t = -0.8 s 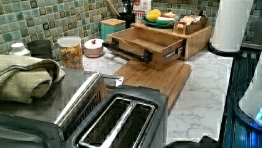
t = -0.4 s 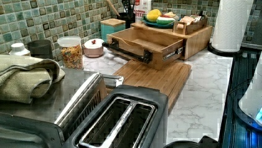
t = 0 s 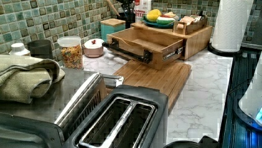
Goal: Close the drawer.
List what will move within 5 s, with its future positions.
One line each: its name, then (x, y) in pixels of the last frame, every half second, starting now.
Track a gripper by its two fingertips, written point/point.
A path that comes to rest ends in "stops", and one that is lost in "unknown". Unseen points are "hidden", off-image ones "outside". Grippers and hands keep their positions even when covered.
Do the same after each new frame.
wooden drawer with black handle: (145, 46) (145, 46) (145, 46) (145, 46) (145, 46) (145, 46) (145, 46) (146, 45) (147, 45) (154, 42) (163, 38)
black robot gripper: (128, 13)/(130, 13) (121, 25)/(123, 26) (118, 42)/(120, 43) (120, 54)/(122, 54) (117, 53)/(120, 54) (114, 52)/(116, 52) (115, 53)/(117, 53) (117, 53)/(119, 54) (119, 54)/(121, 54) (128, 50)/(130, 51) (139, 46)/(141, 46)

